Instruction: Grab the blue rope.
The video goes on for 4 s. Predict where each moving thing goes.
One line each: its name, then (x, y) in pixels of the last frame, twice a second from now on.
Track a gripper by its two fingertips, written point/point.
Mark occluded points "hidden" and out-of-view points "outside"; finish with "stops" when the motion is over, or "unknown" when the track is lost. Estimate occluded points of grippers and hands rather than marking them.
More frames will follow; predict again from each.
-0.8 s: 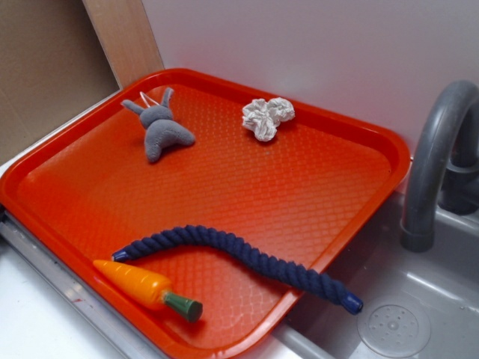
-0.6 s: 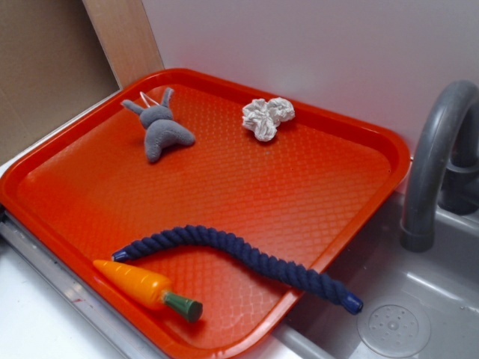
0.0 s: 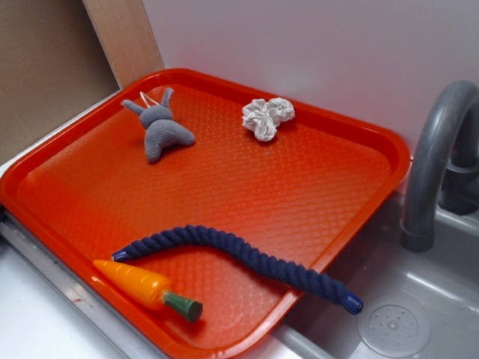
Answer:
blue rope: (241, 250) (241, 250) (241, 250) (241, 250) (241, 250) (242, 250) (242, 244) (203, 170) (138, 57)
robot's right gripper: outside outside/(84, 14) (207, 69)/(178, 117) (238, 156)/(205, 203) (236, 220)/(198, 269) (244, 234)/(213, 284) (233, 242)/(218, 268) (230, 170)/(223, 195) (128, 29)/(135, 43)

